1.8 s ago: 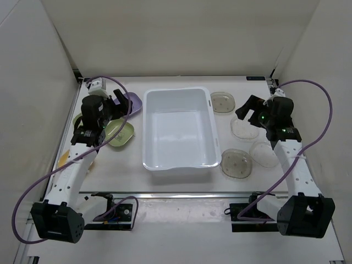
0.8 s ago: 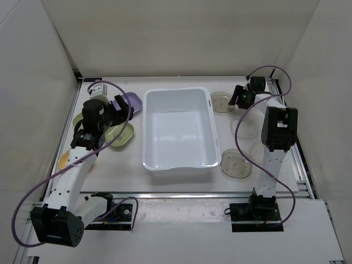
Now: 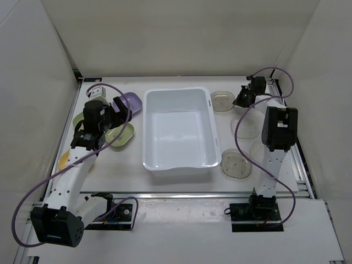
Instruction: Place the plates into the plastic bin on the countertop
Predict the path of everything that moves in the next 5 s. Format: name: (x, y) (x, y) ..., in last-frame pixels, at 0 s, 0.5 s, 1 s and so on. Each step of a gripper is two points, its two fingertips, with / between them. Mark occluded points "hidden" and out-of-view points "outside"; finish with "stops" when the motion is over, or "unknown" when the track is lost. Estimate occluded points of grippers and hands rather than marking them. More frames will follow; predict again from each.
smoky translucent plate: (223, 101) (202, 92) (184, 100) (174, 115) (173, 117) (174, 117) (174, 117) (174, 117) hidden hidden (174, 117)
purple plate: (128, 104) (128, 104) (128, 104) (128, 104) (128, 104) (128, 104) (128, 103) (125, 87) (150, 100) (173, 130) (179, 149)
robot's left gripper: (114, 117)/(130, 111) (112, 120)/(127, 112) (108, 118)/(122, 108) (104, 110)/(117, 99) (106, 114)/(119, 105) (110, 109)/(121, 102) (116, 109)/(119, 107) (112, 94)/(112, 94) (138, 83)/(138, 83) (173, 134)/(173, 134) (166, 144)/(168, 144)
robot's right gripper: (235, 103)/(235, 103) (244, 69)/(244, 69) (190, 102)/(190, 102) (187, 114)/(187, 114) (181, 114)/(192, 117) (175, 95)/(193, 97) (194, 88)/(213, 90) (198, 94)/(217, 96) (227, 96)/(248, 102) (250, 105)/(268, 116) (256, 111)/(273, 122)

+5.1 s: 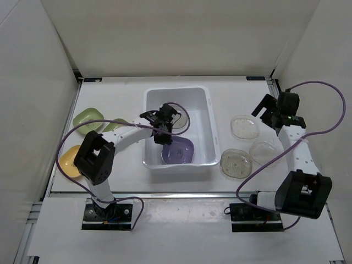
clear plate: (245, 127) (245, 127) (245, 127) (243, 125) (238, 91) (186, 104) (175, 112) (174, 116) stops
robot's left gripper: (165, 144)/(169, 144) (157, 138)/(175, 139) (143, 103)/(162, 101) (104, 121)/(121, 113) (102, 128)/(117, 119) (101, 140)/(115, 129) (98, 144)/(111, 132) (100, 145)/(112, 133) (101, 146)/(111, 133) (103, 145)/(112, 133) (109, 145)/(115, 138)
robot's right gripper: (254, 113)/(271, 123) (247, 123)/(263, 130) (250, 125)/(261, 130) (254, 125)/(254, 125) (256, 88)/(256, 88) (195, 98)/(195, 98) (186, 103)/(186, 103) (186, 108)/(186, 108) (178, 110)/(190, 111) (175, 101)/(192, 101) (186, 100)/(203, 101)

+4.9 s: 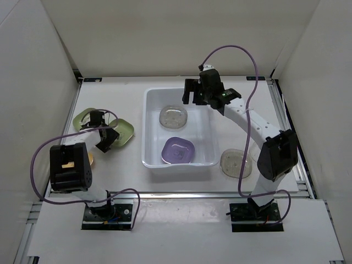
green plate: (118, 133) (115, 123) (120, 96) (161, 119) (177, 141) (178, 149) stops
clear plate: (266, 154) (266, 154) (266, 154) (266, 154) (266, 154) (266, 154) (266, 154) (266, 154) (266, 154) (265, 146) (271, 124)
robot's left gripper: (109, 148)/(116, 139) (108, 139)/(108, 139) (105, 100)/(105, 100) (155, 121)/(155, 121) (165, 140)/(165, 140) (164, 147)/(165, 148) (161, 144)/(177, 148) (138, 100)/(156, 98) (115, 101)/(132, 95) (113, 107)/(130, 100) (110, 116)/(126, 109)
robot's right gripper: (183, 99)/(201, 99) (198, 93)/(217, 95) (216, 93)/(234, 96) (254, 94)/(272, 101) (262, 95)/(280, 104) (264, 101)/(282, 109) (272, 109)/(289, 119) (270, 143)/(282, 159) (265, 158)/(275, 174) (272, 162)/(273, 164) (284, 141)/(284, 141)

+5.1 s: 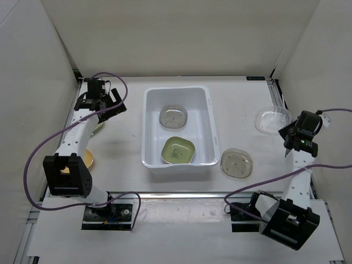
clear plate: (273, 120) (213, 111) (180, 112) (176, 116) (176, 116) (175, 116) (174, 117) (171, 117) stops
robot's left gripper: (108, 118)/(124, 110) (95, 127)/(110, 117) (86, 141)/(99, 128) (76, 140)/(87, 126) (68, 138)/(79, 123) (68, 137)/(78, 122) (68, 136)/(78, 122) (68, 136)/(79, 121) (68, 135)/(79, 121) (67, 136)/(78, 121) (69, 139)/(80, 126)
robot's right gripper: (285, 131)/(285, 131) (219, 102)/(219, 102) (192, 106)/(192, 106) (188, 110)/(191, 110) (182, 110)/(189, 111) (184, 109)/(194, 109) (179, 114)/(190, 112) (174, 119)/(185, 117) (175, 116)/(187, 115) (166, 118)/(179, 116) (170, 111)/(184, 109)

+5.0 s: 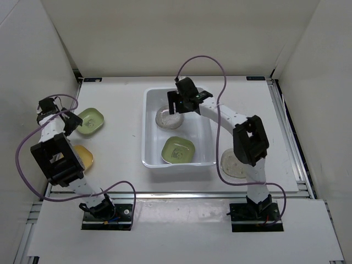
green plate: (89, 121) (89, 121) (90, 118) (98, 89) (156, 111) (182, 144) (178, 149) (177, 153) stops
robot's left gripper: (69, 139)/(80, 126) (73, 136)/(82, 124) (82, 129)/(82, 128) (77, 106)/(77, 106) (158, 109)/(158, 109) (167, 142)/(167, 142) (159, 149)/(162, 151) (164, 151)/(164, 151) (160, 149)/(169, 153) (148, 117)/(165, 121) (93, 128)/(109, 118)
robot's right gripper: (170, 111)/(184, 109) (178, 105)/(193, 104) (185, 102)/(200, 102) (196, 101)/(211, 101) (218, 105)/(234, 108) (229, 114)/(245, 118) (230, 119)/(247, 122) (235, 124)/(251, 129) (242, 123)/(258, 130) (245, 147)/(260, 157) (240, 163)/(251, 174)

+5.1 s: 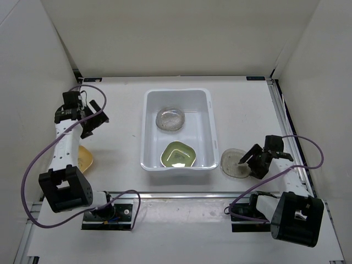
smoky translucent plate: (237, 163) (234, 155) (249, 109) (188, 101) (171, 111) (171, 118) stops
yellow plate: (75, 162) (75, 162) (75, 162) (75, 162) (75, 162) (75, 162) (75, 162) (76, 162) (78, 158) (88, 130) (100, 104)
robot's left gripper: (93, 132)/(107, 121) (91, 133)/(105, 121) (88, 135)/(102, 122) (83, 156)/(93, 140) (82, 172)/(91, 155) (78, 176)/(85, 158) (83, 182)/(85, 164) (85, 181)/(83, 164) (84, 171)/(83, 169) (82, 149)/(82, 149) (115, 106)/(115, 106)
robot's right gripper: (240, 163)/(250, 173) (245, 166)/(245, 166) (261, 117)/(261, 117) (199, 104)/(199, 104) (186, 112)/(186, 112) (180, 112)/(185, 113) (173, 108)/(189, 108) (178, 99)/(194, 99) (184, 100)/(200, 100) (189, 104)/(205, 104) (213, 97)/(230, 98)

